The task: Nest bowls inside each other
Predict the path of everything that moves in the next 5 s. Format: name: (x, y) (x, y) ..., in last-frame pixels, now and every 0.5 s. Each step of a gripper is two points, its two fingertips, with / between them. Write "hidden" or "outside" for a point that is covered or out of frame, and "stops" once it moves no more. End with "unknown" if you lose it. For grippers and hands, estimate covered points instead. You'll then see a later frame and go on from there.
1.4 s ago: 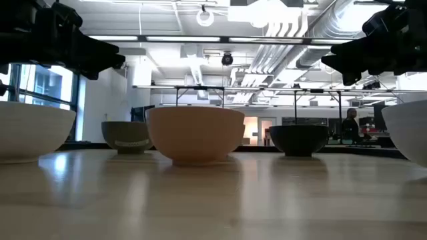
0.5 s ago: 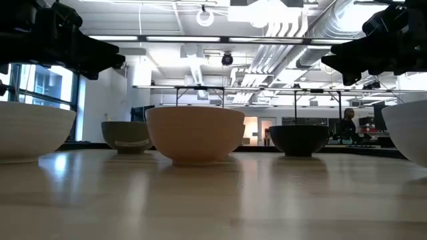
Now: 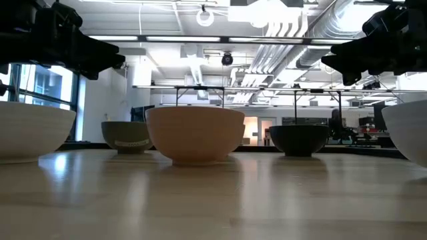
robot's left gripper: (125, 59)/(120, 52) (125, 59)/(120, 52) (125, 59)/(120, 52) (125, 59)/(120, 52) (125, 57)/(120, 49) (126, 58)/(121, 48) (126, 59)/(122, 48) (126, 60)/(123, 49) (126, 61)/(122, 48) (125, 57)/(118, 43) (124, 49)/(115, 33)

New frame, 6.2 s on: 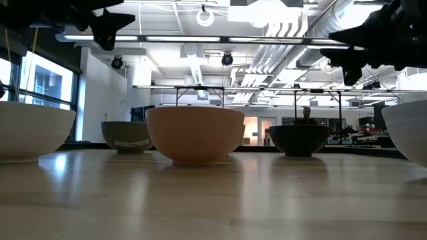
robot's left gripper: (135, 17)/(125, 1) outside outside (161, 24)/(165, 13) (150, 43)/(156, 36) (125, 73)/(133, 70) (101, 101)/(112, 97) (106, 106)/(119, 104) (112, 115)/(124, 114) (106, 118)/(117, 118) (107, 121)/(118, 120)
robot's right gripper: (326, 39)/(319, 52) (326, 27)/(319, 43) outside/(330, 10) outside/(332, 6) outside outside outside outside outside outside outside

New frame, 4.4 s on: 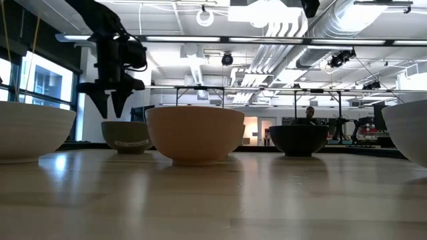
grey bowl with tape label: (129, 137) (129, 137) (130, 137) (131, 137) (132, 137) (135, 136) (138, 116) (150, 87) (165, 63) (181, 56) (199, 63)
robot's left gripper: (106, 118)/(118, 118) (106, 119)/(118, 119) (107, 126)/(119, 126) (111, 127)/(114, 127) (115, 126)/(115, 126) (119, 125)/(119, 125) (119, 111)/(119, 111) (139, 78)/(139, 78) (150, 65)/(150, 65) (168, 60)/(168, 60) (181, 71)/(181, 71)
robot's right gripper: outside outside outside outside outside outside outside outside (295, 7)/(295, 18) (310, 8)/(310, 18) (312, 13)/(313, 23)

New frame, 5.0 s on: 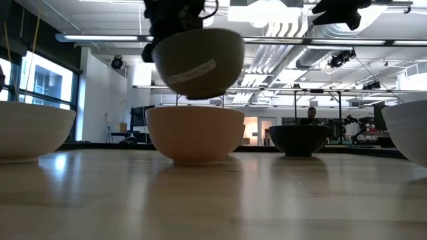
grey bowl with tape label: (199, 63) (206, 78) (204, 84) (202, 102) (204, 113) (207, 125) (207, 125) (210, 124) (211, 124) (213, 122) (216, 120)
pink bowl: (195, 134) (195, 134) (195, 134) (196, 134) (202, 134) (207, 134) (207, 134) (211, 134) (212, 134) (213, 134) (216, 134)
robot's left gripper: (181, 71)/(181, 71) (190, 78)/(190, 77) (189, 79)/(189, 79) (185, 93)/(185, 93) (190, 102)/(190, 102) (194, 103)/(195, 101) (194, 104)/(197, 102) (198, 104)/(198, 104) (200, 104)/(200, 104) (200, 103)/(201, 103) (203, 103)/(204, 102)

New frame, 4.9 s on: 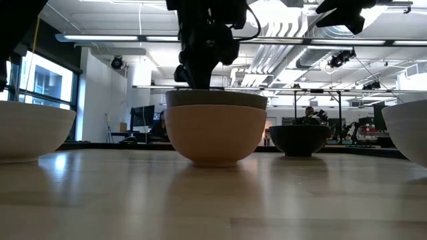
robot's left gripper: (203, 103)/(203, 102) (205, 103)/(208, 101) (208, 91)/(212, 87) (193, 82)/(199, 80) (182, 90)/(188, 88) (182, 103)/(188, 101) (188, 129)/(195, 128) (189, 131)/(195, 129) stops
robot's right gripper: (316, 14)/(316, 25) (316, 13)/(316, 25) (316, 13)/(316, 25) (316, 13)/(316, 26) (313, 43)/(319, 53) (292, 42)/(298, 52) stops

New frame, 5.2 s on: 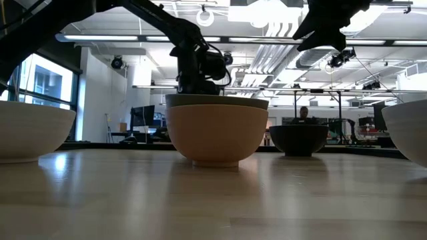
pale green bowl: hidden hidden (203, 95) (212, 65) (215, 59) (220, 70) (217, 93) (215, 101) (220, 101) stops
robot's left gripper: (191, 129)/(191, 129) (186, 123)/(186, 123) (192, 91)/(192, 91) (205, 71)/(205, 71) (209, 65)/(209, 65) (212, 83)/(212, 83) (206, 98)/(206, 98) (207, 107)/(207, 106) (207, 92)/(209, 88) (178, 83)/(177, 80) (110, 76)/(105, 71)
robot's right gripper: (293, 40)/(297, 50) (294, 39)/(297, 48) (307, 13)/(307, 23) (325, 4)/(325, 14) (326, 5)/(327, 15) (327, 5)/(327, 16) (327, 5)/(327, 16) (327, 5)/(327, 16) (327, 6)/(327, 16) (330, 7)/(329, 18) (330, 9)/(330, 20)

